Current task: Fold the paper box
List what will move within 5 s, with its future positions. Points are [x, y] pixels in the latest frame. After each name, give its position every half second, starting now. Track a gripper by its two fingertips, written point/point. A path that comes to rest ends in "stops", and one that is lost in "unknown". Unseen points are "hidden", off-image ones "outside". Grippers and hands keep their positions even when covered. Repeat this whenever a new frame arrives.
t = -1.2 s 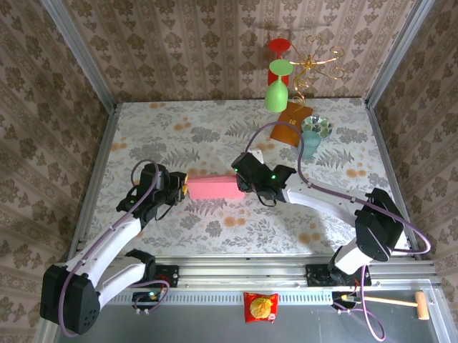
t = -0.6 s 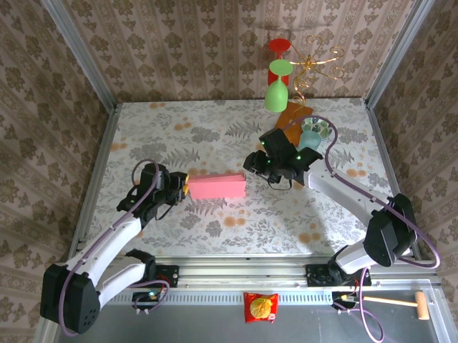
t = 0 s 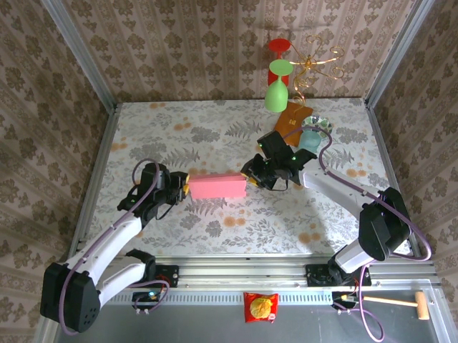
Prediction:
pink paper box: [218, 186] [218, 185] [218, 185] [218, 184] [218, 184] [220, 186] [226, 189] stops
robot's left gripper: [187, 185]/[188, 178] [188, 184]/[188, 177] [184, 188]/[186, 177] [188, 185]/[189, 177] [188, 182]/[189, 180] [189, 184]/[190, 181] [193, 202]/[196, 197] [176, 197]/[186, 180] [106, 192]/[133, 179] [125, 182]/[149, 174] [135, 166]/[160, 164]
robot's right gripper: [244, 174]/[249, 180] [244, 176]/[247, 178] [246, 176]/[247, 177] [246, 176]/[247, 177] [246, 176]/[247, 177] [247, 178]/[249, 180] [260, 204]/[263, 205] [268, 188]/[290, 194] [327, 182]/[355, 190] [317, 168]/[342, 172] [307, 156]/[332, 157]

